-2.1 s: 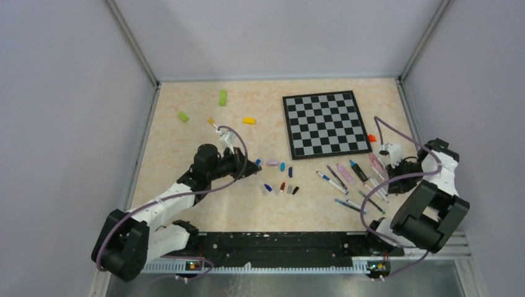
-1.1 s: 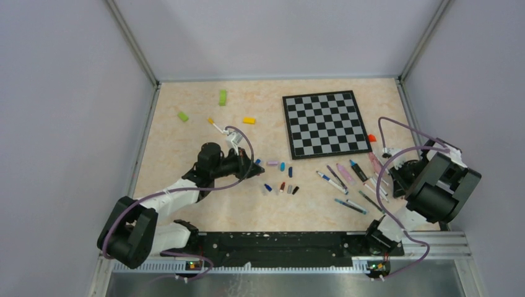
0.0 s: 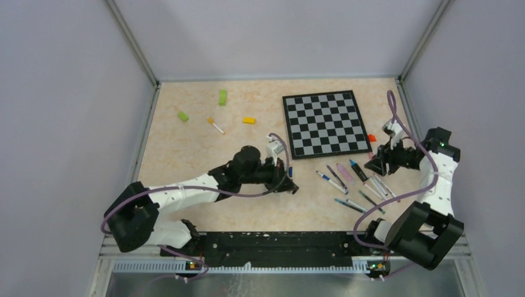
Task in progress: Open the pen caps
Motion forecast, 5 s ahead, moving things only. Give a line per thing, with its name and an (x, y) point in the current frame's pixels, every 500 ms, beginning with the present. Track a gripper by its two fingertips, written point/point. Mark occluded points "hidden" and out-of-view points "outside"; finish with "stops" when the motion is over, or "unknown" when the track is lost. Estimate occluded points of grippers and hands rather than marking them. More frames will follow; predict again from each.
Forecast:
white pen with yellow tip: (217, 127) (217, 127) (217, 127) (217, 127) hidden hidden (217, 127) (217, 128) (216, 129) (233, 133) (278, 144)
yellow pen cap: (211, 121) (211, 121) (211, 121) (211, 121) hidden hidden hidden hidden hidden (232, 121) (278, 130)
robot's left gripper: (296, 187)/(296, 187) (310, 196)/(310, 196) (304, 189)/(310, 192) (294, 161)/(308, 169) (226, 129)/(248, 127) (216, 131)/(228, 125) (211, 129)/(218, 126) (214, 127)/(216, 126) (215, 128)/(215, 128) (232, 130)/(232, 130) (281, 142)/(281, 142)
robot's right gripper: (366, 165)/(372, 159) (359, 159)/(366, 153) (359, 157)/(367, 152) (359, 157)/(367, 152) (359, 158)/(367, 152) (359, 158)/(367, 153) (359, 158)/(367, 153) (360, 158)/(367, 153) (360, 158)/(367, 153) (354, 162)/(361, 155) (324, 163)/(327, 153)

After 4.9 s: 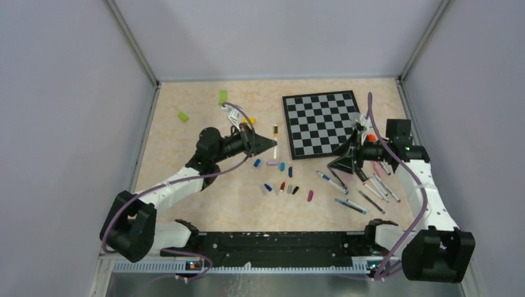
white pen with yellow tip: (276, 145) (297, 140) (306, 141) (308, 143) (308, 146) (308, 150) (308, 152) (307, 157) (321, 158) (359, 151) (391, 165)
yellow pen cap: (276, 130) (295, 124) (304, 127) (307, 128) (307, 132) (306, 138) (306, 142) (296, 119) (277, 90) (278, 133) (279, 161)
robot's left gripper: (275, 141)/(275, 141) (298, 137)/(298, 137) (308, 140)/(308, 140) (309, 140)/(311, 141) (291, 129)/(300, 136) (302, 135)/(306, 138) (309, 138)/(310, 139) (309, 136)/(309, 136) (281, 67)/(281, 67) (279, 138)/(279, 138) (281, 161)/(281, 161)
robot's right gripper: (328, 164)/(331, 153) (310, 155)/(310, 149) (306, 155)/(305, 150) (304, 153)/(304, 153) (305, 162)/(305, 162) (305, 164)/(305, 164) (304, 164)/(304, 164) (304, 164)/(304, 164) (308, 169)/(308, 169) (358, 160)/(358, 159) (395, 177)/(396, 177)

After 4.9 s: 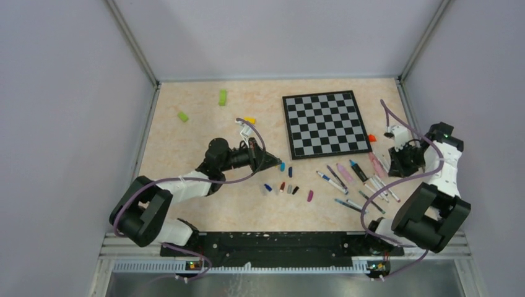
white pen with yellow tip: (386, 163) (396, 171) (399, 178) (395, 186) (392, 191) stops
yellow pen cap: (279, 161) hidden hidden hidden hidden hidden hidden (323, 198) stops
robot's left gripper: (281, 160)/(281, 160) (282, 161)/(282, 161) (281, 163)/(281, 163) (290, 166)/(290, 166) (297, 176)/(297, 176) (314, 190)/(314, 190) (318, 196)/(321, 197) (318, 182)/(328, 188) (258, 118)/(280, 127) (216, 106)/(238, 108) (210, 113)/(232, 114)
robot's right gripper: (391, 174)/(391, 174) (407, 186)/(408, 186) (406, 188)/(406, 188) (398, 197)/(402, 193) (396, 189)/(401, 186) (389, 174)/(395, 171) (382, 166)/(387, 163) (378, 165)/(385, 161) (383, 138)/(402, 136) (396, 112)/(420, 113) (396, 110)/(420, 111)

